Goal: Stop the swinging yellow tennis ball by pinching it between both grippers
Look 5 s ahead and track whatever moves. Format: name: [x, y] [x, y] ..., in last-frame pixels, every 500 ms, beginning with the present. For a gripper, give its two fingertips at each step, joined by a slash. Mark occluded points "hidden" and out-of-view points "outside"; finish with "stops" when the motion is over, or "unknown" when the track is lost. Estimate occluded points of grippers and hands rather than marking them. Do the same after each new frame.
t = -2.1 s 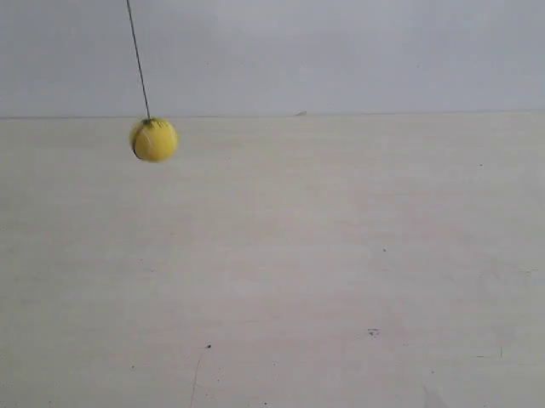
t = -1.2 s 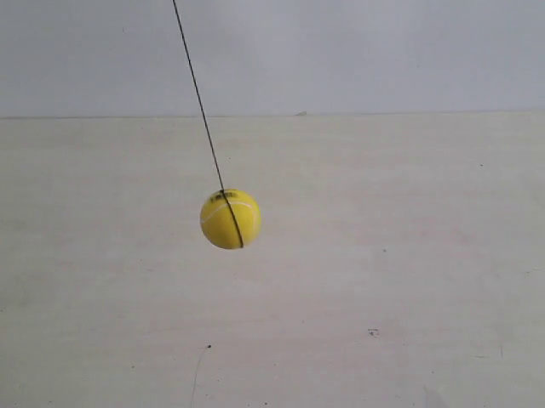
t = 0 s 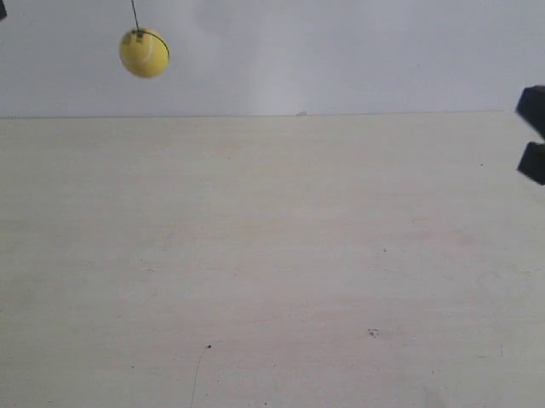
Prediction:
yellow tennis ball: [144, 53] [213, 179] [214, 172] [174, 86] [152, 107] [218, 103] [232, 147] [207, 127] [197, 137] [190, 161] [199, 153]
robot's left gripper: outside [117, 109]/[120, 111] [179, 146]/[179, 148] [185, 157]/[186, 159] [172, 169]/[174, 171] [166, 144]/[168, 145] [196, 143]/[197, 145] [178, 140]/[180, 142] [168, 136]/[170, 138] [178, 132]/[180, 134] [184, 137]/[186, 139]
robot's right gripper: [527, 92]/[527, 92] [393, 166]/[393, 166] [317, 165]/[317, 165] [291, 153]/[291, 153] [291, 154]/[291, 154] [289, 156]/[289, 156] [252, 175]/[252, 175] [262, 160]/[262, 160] [264, 137]/[264, 137] [249, 148]/[249, 148] [240, 147]/[240, 147]

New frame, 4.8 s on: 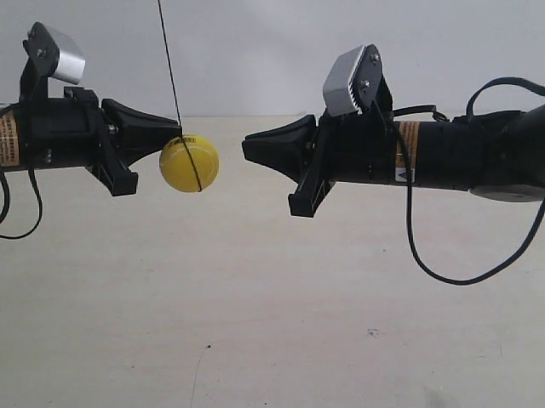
yellow tennis ball: [189, 163] [213, 137] [198, 132] [191, 136] [192, 156] [194, 168] [198, 169] [198, 169] [198, 168] [201, 169] [203, 171]
robot's left gripper: [183, 133]/[185, 135] [188, 135]/[190, 138] [180, 137]/[182, 139] [177, 137]/[179, 140] [185, 138]/[186, 141] [185, 138]/[187, 140] [185, 138]/[187, 140] [185, 138]/[187, 140] [181, 147]/[183, 149] [181, 153]/[183, 155] [181, 156]/[183, 158]
robot's right gripper: [243, 145]/[243, 145] [239, 149]/[239, 149] [240, 150]/[240, 150] [242, 151]/[242, 151] [220, 157]/[220, 157] stops

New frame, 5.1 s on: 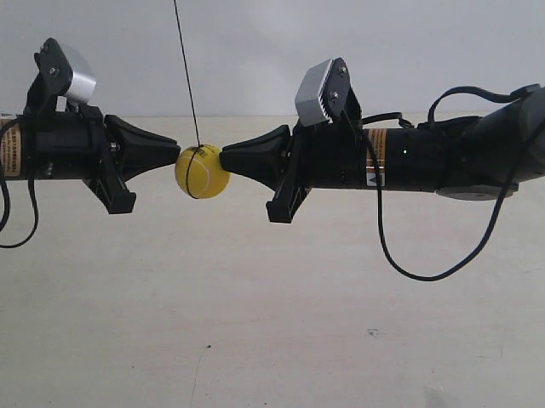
yellow tennis ball: [203, 172] [205, 162] [202, 154] [199, 154] [199, 159] [200, 157] [202, 156] [204, 160] [204, 162] [199, 164] [199, 167]
robot's left gripper: [181, 152]/[183, 155] [182, 151]/[184, 154] [178, 153]/[180, 155] [145, 145]/[147, 147] [57, 77]/[60, 80] outside stops
robot's right gripper: [220, 156]/[220, 156] [220, 157]/[220, 157] [223, 159]/[223, 159] [239, 156]/[239, 156] [315, 83]/[315, 83] outside outside outside outside outside outside

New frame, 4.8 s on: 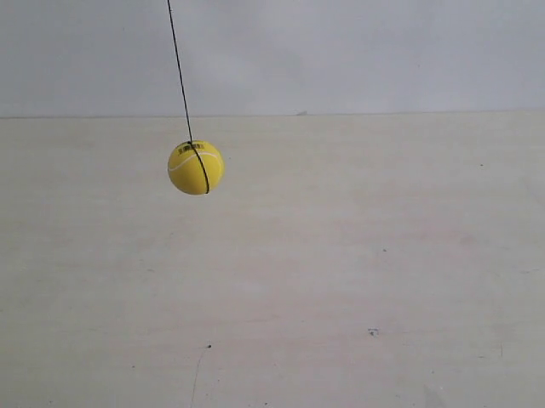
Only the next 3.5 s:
yellow tennis ball: [196, 167] [203, 167] [207, 168] [207, 173] [207, 177] [204, 177] [200, 176] [196, 175]

